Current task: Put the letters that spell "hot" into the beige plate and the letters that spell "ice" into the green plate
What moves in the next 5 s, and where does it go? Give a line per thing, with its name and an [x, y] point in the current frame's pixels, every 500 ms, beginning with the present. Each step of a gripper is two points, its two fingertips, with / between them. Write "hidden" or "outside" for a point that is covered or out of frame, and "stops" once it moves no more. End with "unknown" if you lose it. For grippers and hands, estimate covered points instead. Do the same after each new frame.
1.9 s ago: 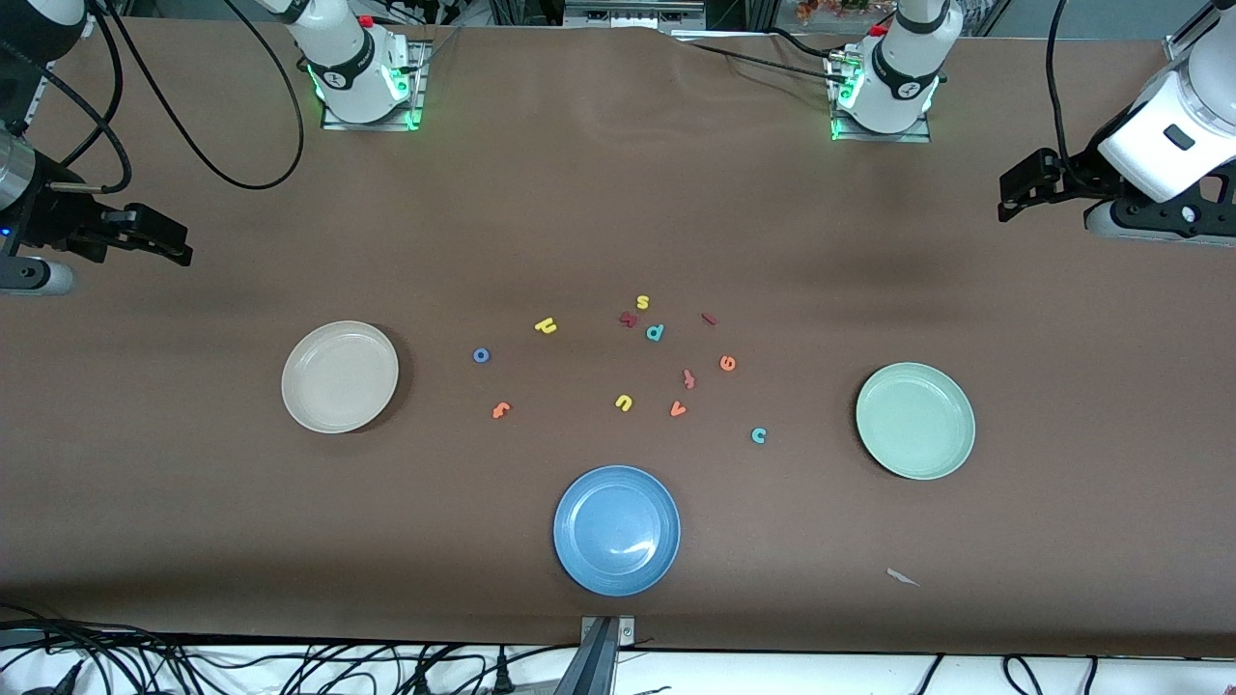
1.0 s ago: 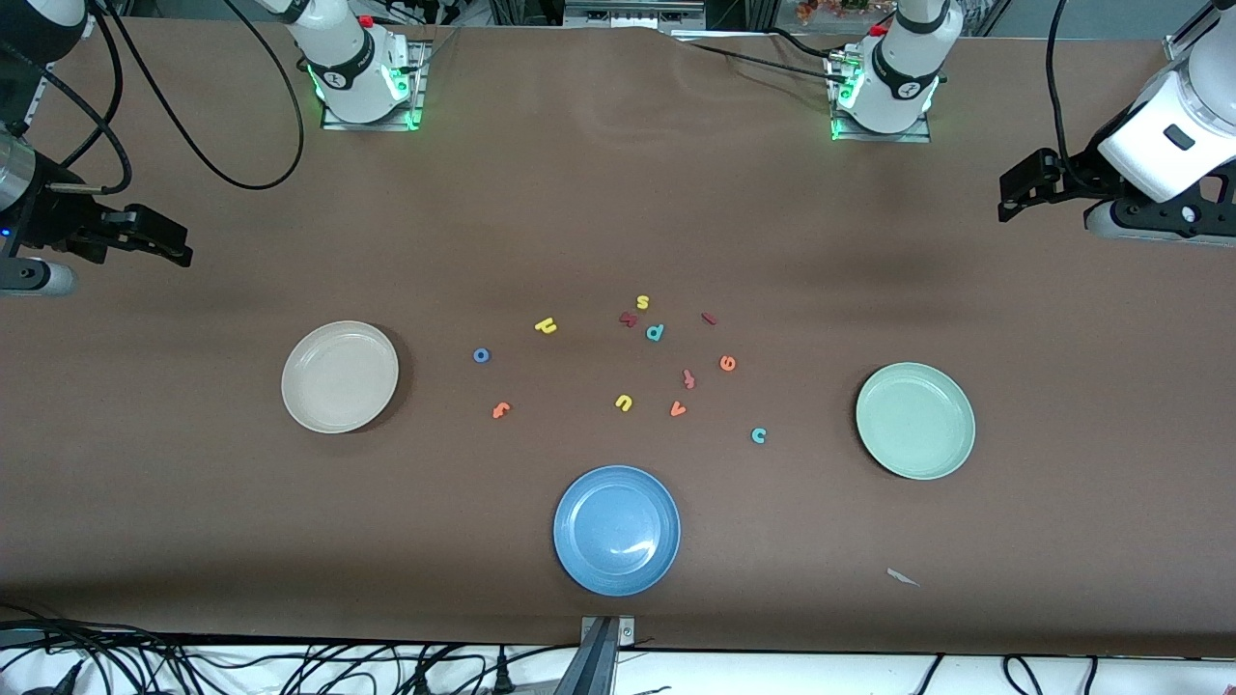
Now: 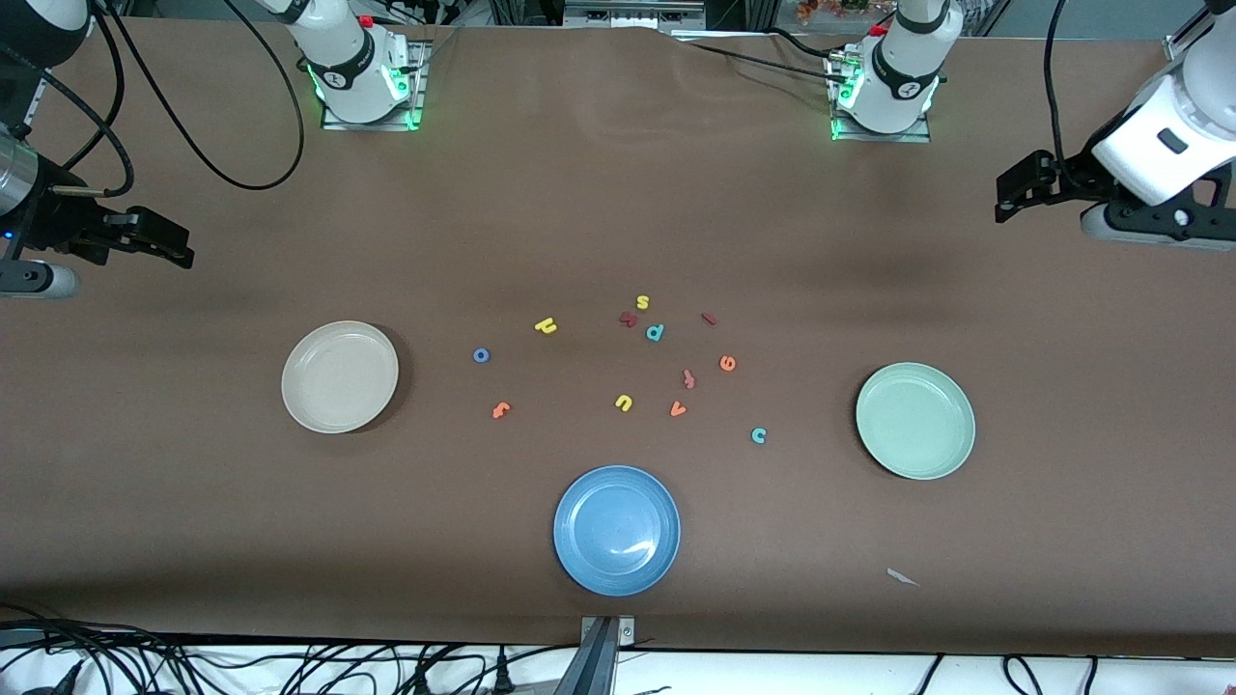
teal letter c: [759, 434] [759, 434] [759, 434] [759, 434] hidden hidden hidden hidden hidden hidden [917, 432]
robot's left gripper: [997, 217]/[1074, 225] [909, 246]/[978, 261] [762, 322]/[821, 339] [713, 382]/[764, 397] [716, 405]/[762, 421] [728, 421]/[770, 435] [740, 431]/[752, 436] [774, 434]/[787, 438] [893, 435]/[907, 439] [867, 418]/[906, 428] [746, 374]/[798, 389]
robot's right gripper: [110, 258]/[188, 261] [117, 262]/[194, 265] [152, 271]/[226, 272] [266, 294]/[330, 304] [383, 294]/[435, 312] [476, 281]/[516, 309] [515, 289]/[550, 320] [524, 306]/[557, 338] [528, 312]/[555, 338] [538, 323]/[550, 335] [542, 327]/[551, 335]

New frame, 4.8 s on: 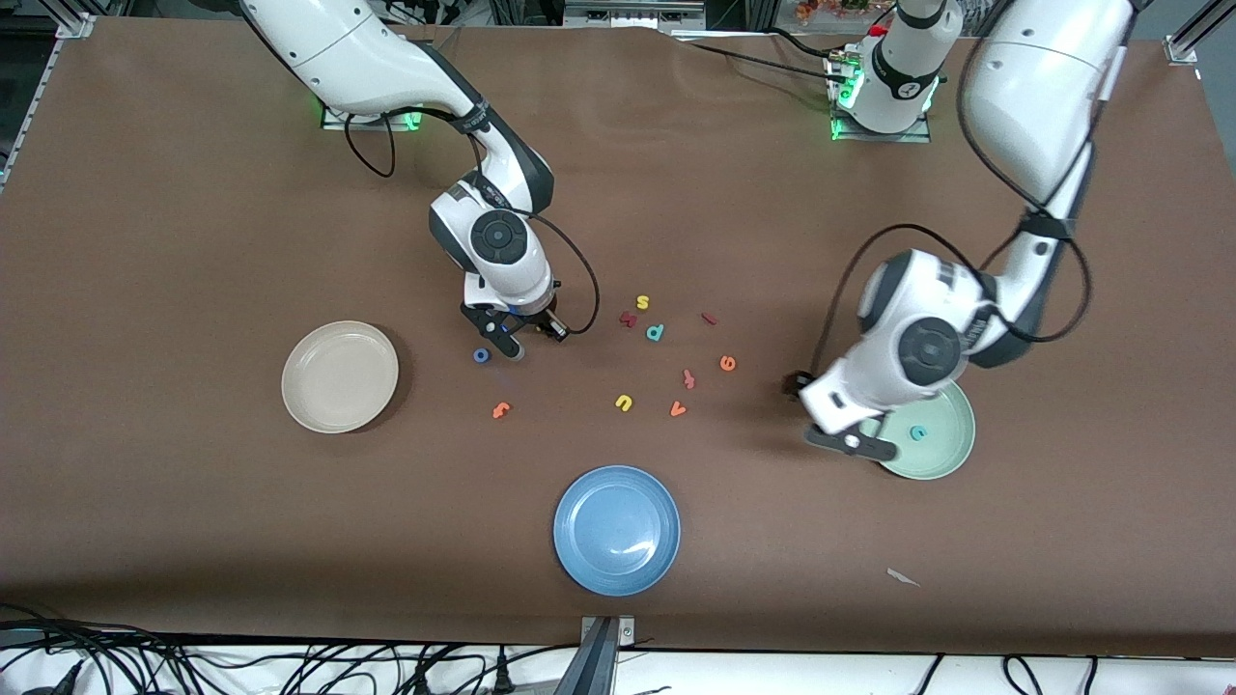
robot's left gripper: [797, 396]/[849, 408] [710, 350]/[760, 368] [730, 352]/[780, 366] [720, 351]/[768, 366] [715, 360]/[761, 373] [710, 362]/[751, 374] [701, 361]/[739, 371] [713, 366]/[728, 370] [711, 364]/[729, 369] [718, 366]/[732, 369] [773, 384]/[789, 387]
robot's right gripper: [541, 324]/[550, 333] [517, 338]/[528, 346] [423, 354]/[438, 358] [338, 363]/[353, 363] [333, 368]/[355, 367] [360, 360]/[411, 369] [431, 347]/[477, 366] [454, 349]/[496, 367] [470, 352]/[493, 362] [476, 355]/[489, 360] [436, 359]/[451, 362]

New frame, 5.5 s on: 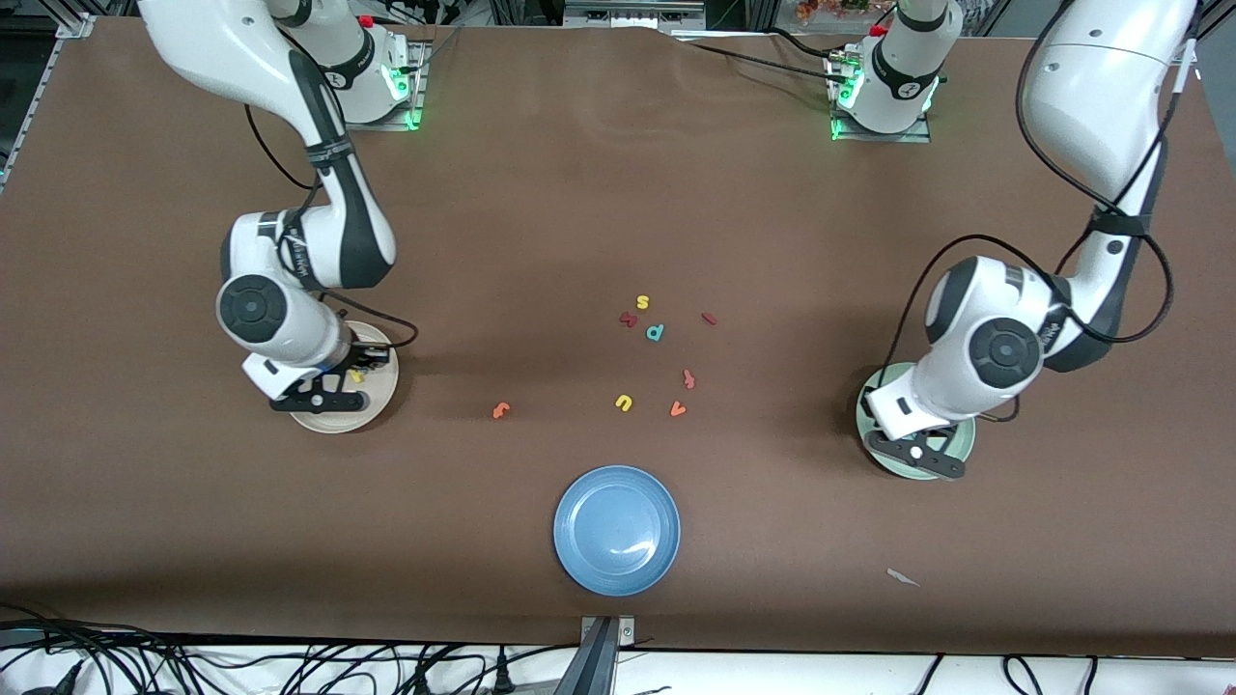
robot's left gripper: [875, 419]/[891, 425] [858, 403]/[903, 421] [764, 365]/[817, 372] [724, 340]/[773, 325] [703, 335]/[739, 311] [684, 327]/[711, 303] [690, 325]/[706, 310] [694, 321]/[698, 317] [721, 333]/[725, 329] [775, 364]/[780, 361] [874, 388]/[880, 387]
robot's right gripper: [352, 365]/[368, 365] [318, 366]/[356, 365] [369, 368]/[421, 377] [428, 377]/[474, 400] [466, 388]/[507, 414] [474, 393]/[509, 415] [484, 402]/[507, 417] [493, 408]/[501, 413] [431, 406]/[441, 407] [363, 379]/[373, 378] [357, 375]/[385, 374]

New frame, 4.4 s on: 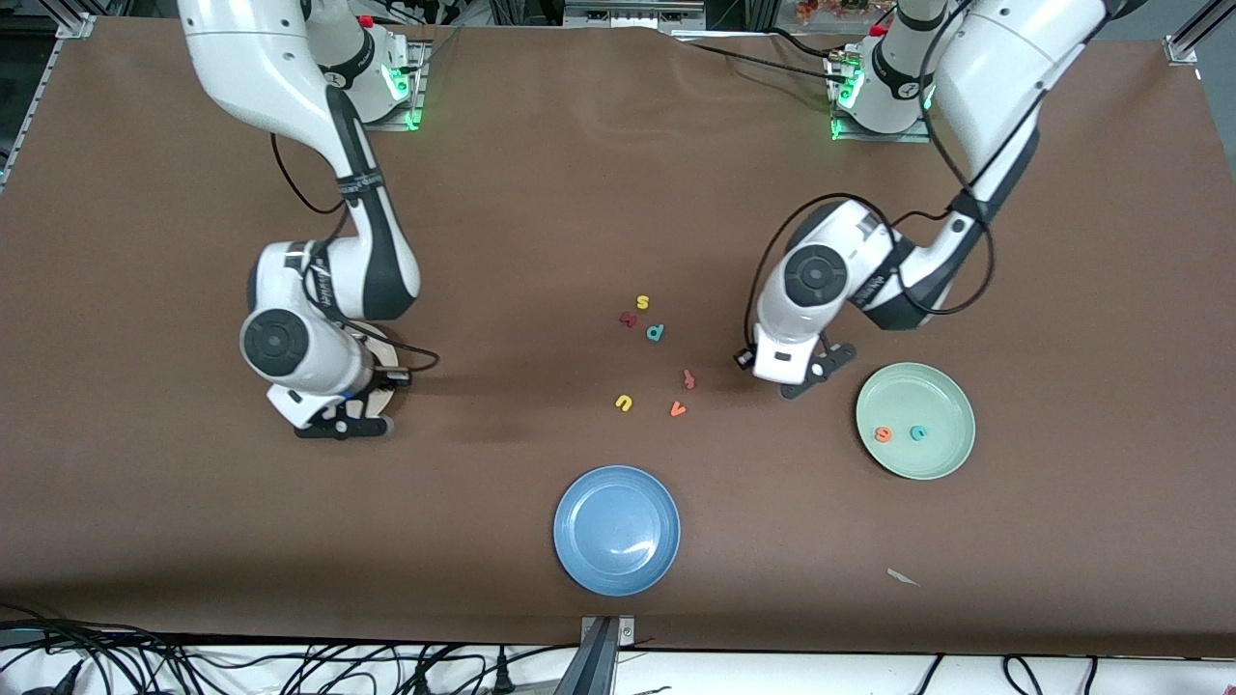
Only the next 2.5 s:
robot's left gripper: [758, 355]/[762, 352] [842, 381]/[848, 380] [908, 409]/[919, 408] [874, 389]/[925, 396] [867, 343]/[937, 357] [949, 305]/[1023, 324]
robot's right gripper: [377, 385]/[387, 385] [357, 374]/[376, 373] [359, 364]/[412, 364] [372, 360]/[427, 364] [257, 329]/[319, 332] [155, 247]/[229, 254]

